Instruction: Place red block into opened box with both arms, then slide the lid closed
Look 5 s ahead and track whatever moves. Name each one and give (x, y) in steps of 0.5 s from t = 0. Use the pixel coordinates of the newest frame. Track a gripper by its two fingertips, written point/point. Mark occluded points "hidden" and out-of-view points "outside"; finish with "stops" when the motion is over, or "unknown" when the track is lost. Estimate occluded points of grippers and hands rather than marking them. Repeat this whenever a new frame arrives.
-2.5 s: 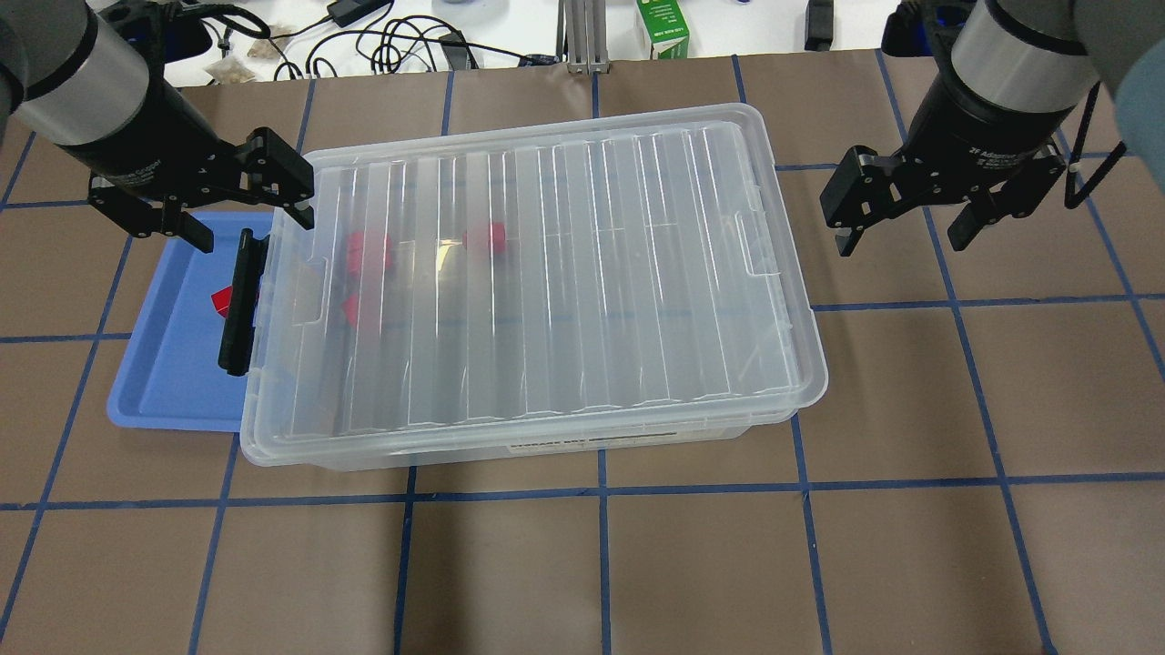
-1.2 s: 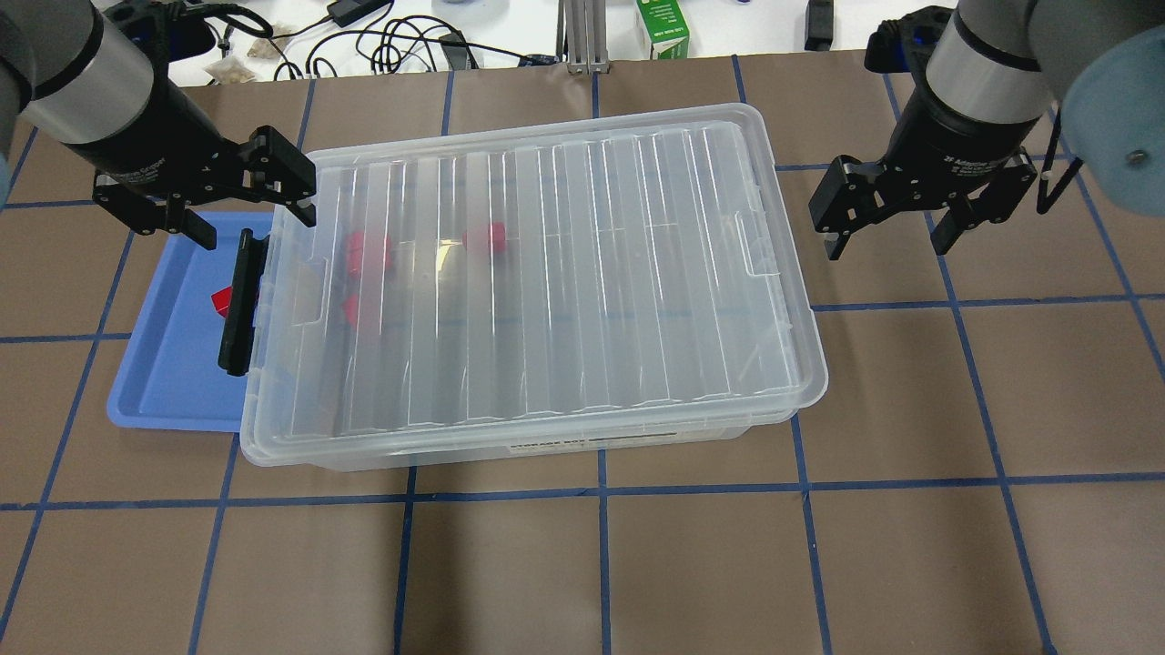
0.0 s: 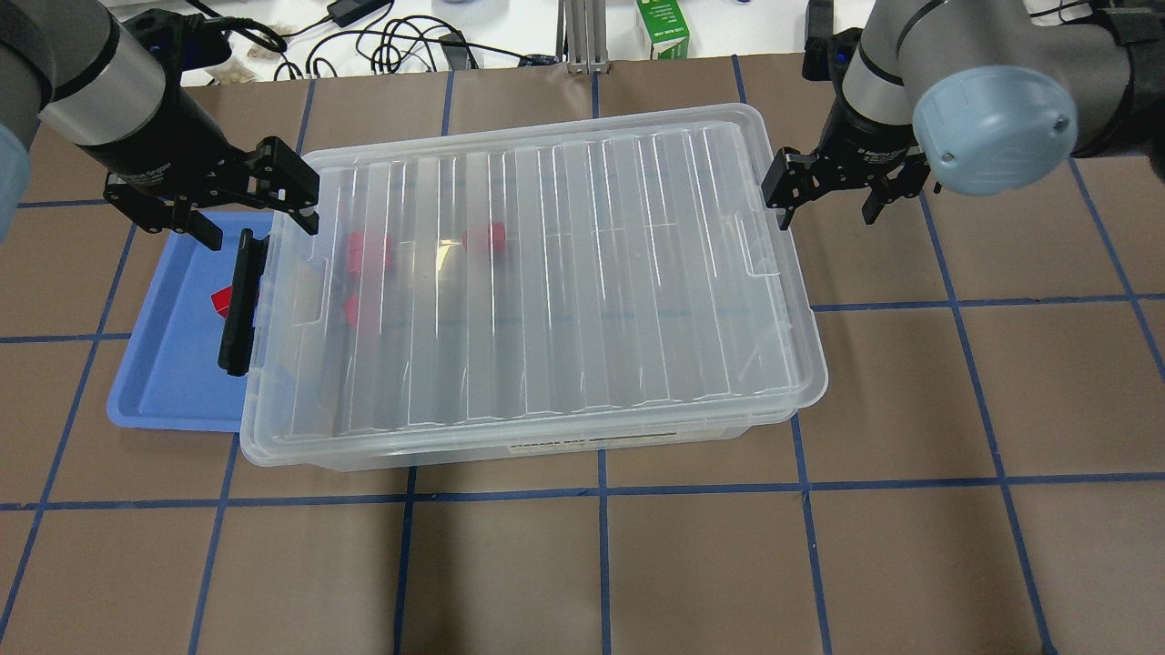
clear plastic lid: (531, 280) (531, 280) (535, 280) (559, 277) (613, 273) (655, 268) (684, 265) (696, 264) stops
red block: (228, 302) (228, 302) (228, 302) (228, 302) (228, 302) (228, 301) (230, 296) (225, 275) (241, 249) (277, 226) (313, 207)
robot's left gripper: (224, 242)/(313, 226) (181, 215)/(262, 208) (106, 242)/(169, 239) (146, 278)/(190, 285) (182, 295)/(224, 308) (200, 292)/(239, 305) (209, 291)/(243, 304) (220, 290)/(236, 297) (166, 245)/(182, 251) (149, 203)/(169, 207) (295, 217)/(318, 216)
robot's right gripper: (786, 224)/(866, 220) (777, 222)/(854, 217) (770, 227)/(844, 222) (792, 225)/(866, 215) (848, 216)/(925, 208) (890, 210)/(969, 202) (925, 208)/(1004, 199) (937, 208)/(1016, 198) (937, 206)/(1017, 196) (963, 204)/(1055, 194) (985, 225)/(1089, 216)

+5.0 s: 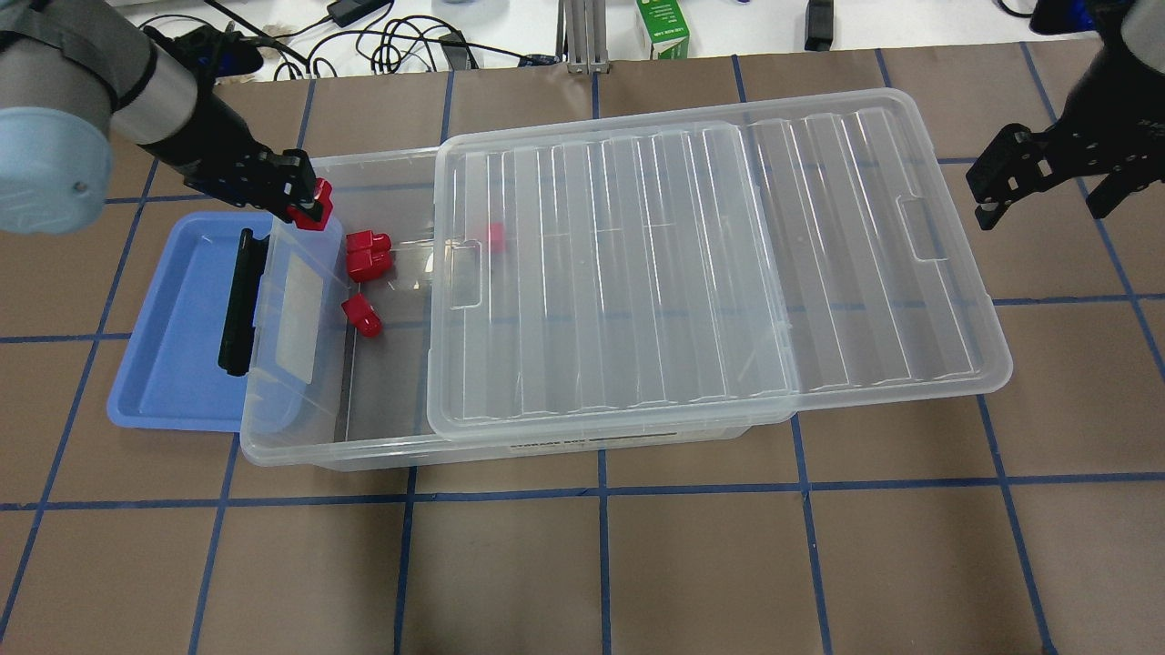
clear plastic lid: (697, 264) (697, 264) (697, 264) (697, 264) (697, 264) (697, 264) (697, 264) (697, 264) (694, 264) (685, 265) (648, 269)
red block: (311, 204) (342, 247) (374, 290) (405, 333) stops
robot's left gripper: (287, 212)/(311, 211) (350, 271)/(373, 269) (363, 294)/(390, 292) (330, 273)/(391, 269) (276, 212)/(349, 208) (238, 180)/(324, 187) (219, 173)/(307, 171) (218, 205)/(307, 199) (221, 218)/(311, 210) (210, 200)/(303, 191) (202, 195)/(297, 187)
robot's right gripper: (985, 223)/(1089, 214) (986, 240)/(1089, 231) (988, 243)/(1090, 233) (988, 244)/(1090, 235) (998, 239)/(1101, 226) (1012, 215)/(1107, 200) (1001, 217)/(1087, 204) (986, 227)/(1067, 214) (977, 241)/(1055, 229) (962, 247)/(1040, 235) (921, 248)/(1000, 238)

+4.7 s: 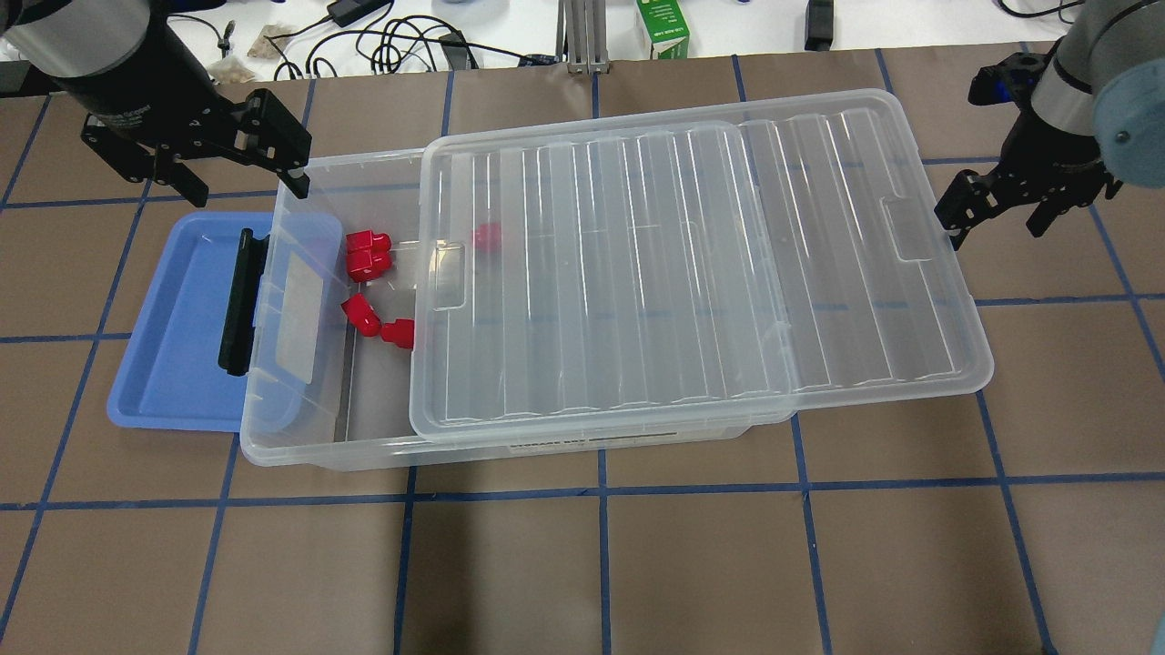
clear plastic lid: (681, 266) (628, 271) (577, 276) (547, 278) stops
robot's left gripper: (207, 198)/(301, 190) (196, 190)/(293, 182) (188, 187)/(287, 180) (184, 182)/(283, 175) (179, 184)/(280, 176) (182, 189)/(282, 181) stops
robot's right gripper: (948, 247)/(1025, 235) (901, 248)/(980, 240) (845, 252)/(924, 245) (815, 255)/(893, 251) (809, 244)/(888, 240) (829, 205)/(920, 203) (832, 219)/(931, 217) (805, 234)/(903, 229) (823, 228)/(922, 225) stops

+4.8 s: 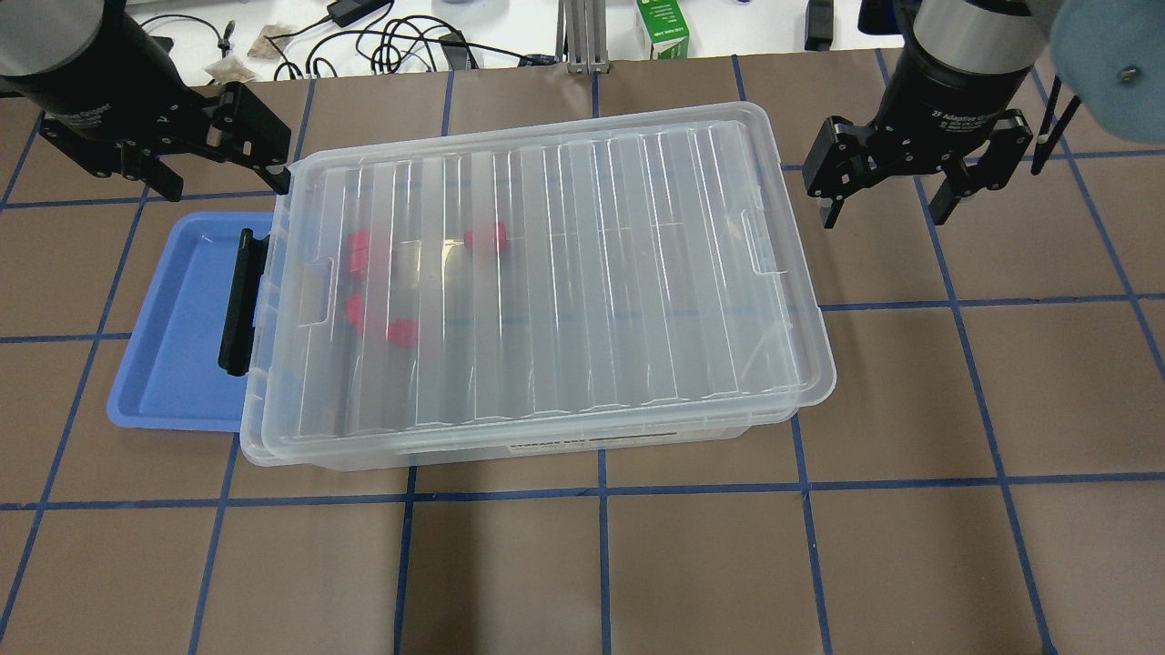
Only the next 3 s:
robot's left gripper: (183, 192)/(283, 185) (185, 193)/(285, 186) (204, 195)/(300, 184) (215, 203)/(308, 193) (222, 202)/(314, 192) (219, 199)/(312, 191) (228, 224)/(320, 216)

